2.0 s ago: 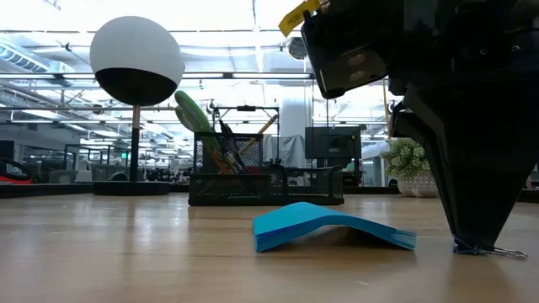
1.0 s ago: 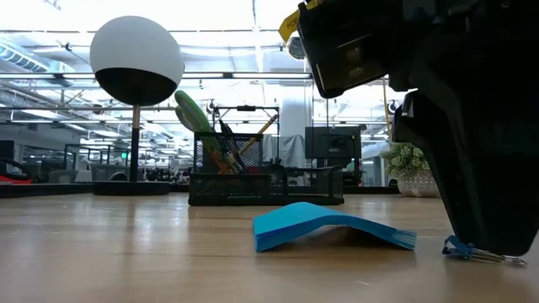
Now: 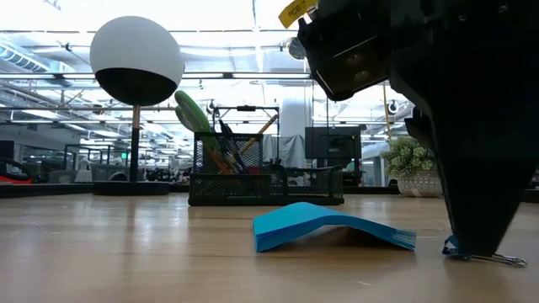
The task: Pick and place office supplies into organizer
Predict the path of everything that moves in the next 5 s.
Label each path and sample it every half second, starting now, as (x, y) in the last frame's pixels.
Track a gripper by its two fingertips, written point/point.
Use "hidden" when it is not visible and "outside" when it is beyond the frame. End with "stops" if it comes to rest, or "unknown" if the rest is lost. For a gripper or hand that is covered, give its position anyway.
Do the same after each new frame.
blue binder clip: (474, 252) (474, 252) (474, 252) (469, 250) (462, 246) stops
blue sticky note pad: (327, 224) (327, 224) (327, 224) (321, 223) (313, 222) stops
robot's right gripper: (430, 264)/(432, 257) (423, 261)/(431, 256) (445, 280)/(449, 268) (429, 270)/(438, 258) (422, 253)/(427, 242) (422, 231)/(412, 220) (435, 165)/(412, 161) (468, 134)/(420, 140) (449, 186)/(397, 183) (466, 189)/(405, 185) (474, 211)/(411, 204)

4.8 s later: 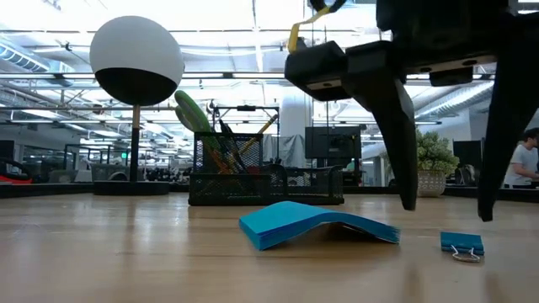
robot's right gripper: (478, 211)/(416, 205) (479, 212)/(411, 204) (497, 248)/(428, 236) (511, 251)/(434, 238) (509, 250)/(431, 238) (472, 243)/(416, 235) (504, 246)/(446, 240) (500, 246)/(442, 240) (529, 267)/(464, 259) (524, 276)/(465, 267) (510, 275)/(478, 270)

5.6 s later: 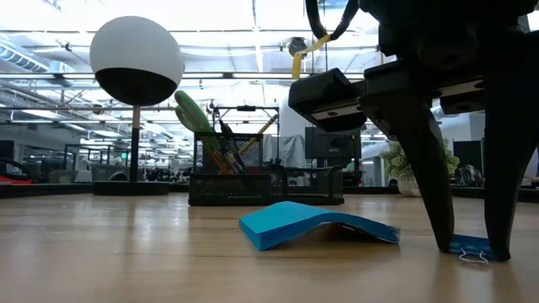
blue binder clip: (472, 248) (481, 245) (485, 225) (404, 152) (309, 104) (235, 77) (213, 86) (219, 105) (227, 120) (235, 135) (242, 161)
robot's right gripper: (502, 268)/(474, 264) (493, 244)/(468, 242) (495, 223)/(471, 222) (418, 154)/(402, 155) (317, 100)/(310, 104) (241, 75)/(239, 80) (214, 87)/(215, 91) (218, 106)/(220, 109) (226, 117)/(228, 119) (240, 141)/(242, 142) (240, 141)/(242, 142)

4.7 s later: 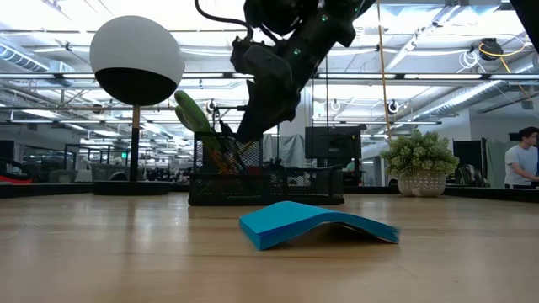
blue binder clip: (238, 141) (245, 175) (249, 196) stops
robot's right gripper: (239, 140)/(241, 142) (240, 141)/(243, 143) (239, 140)/(244, 144) (236, 110)/(240, 117) (240, 34)/(243, 49) (255, 1)/(256, 26) outside/(274, 41) outside/(292, 55) (365, 26)/(320, 98) (391, 113)/(335, 153) (372, 166)/(317, 186)

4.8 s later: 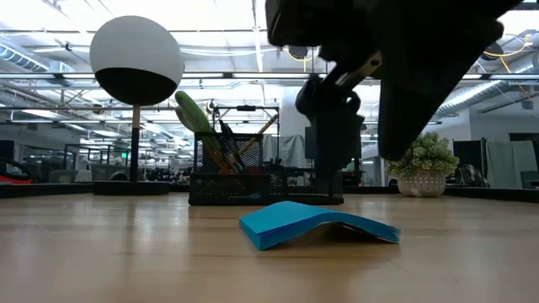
blue sticky note pad: (313, 222) (313, 222) (312, 222) (312, 222) (312, 222) (311, 214) (309, 197) (312, 182) (308, 138) (304, 112) (311, 117)
robot's right gripper: (388, 153)/(328, 177) (362, 189)/(308, 201) (353, 218)/(303, 219) (382, 269)/(322, 248) (366, 280)/(319, 246) (351, 275)/(317, 245) (334, 250)/(309, 230) (330, 230)/(309, 215) (316, 163)/(302, 164) (316, 139)/(306, 143) (322, 137)/(311, 138)

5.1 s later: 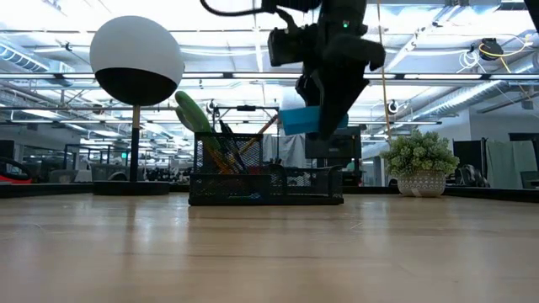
blue sticky note pad: (313, 120) (311, 127) (303, 129) (297, 133) (296, 142) (297, 148) (298, 152) (301, 155) (302, 181) (302, 196) (302, 196)
robot's right gripper: (323, 139)/(313, 140) (319, 145)/(311, 145) (309, 146)/(302, 146) (307, 159)/(301, 158) (301, 163)/(297, 163) (298, 162)/(294, 162) (299, 162)/(294, 162) (310, 165)/(302, 164) (308, 164)/(301, 164) (312, 165)/(303, 164) (310, 131)/(307, 137)

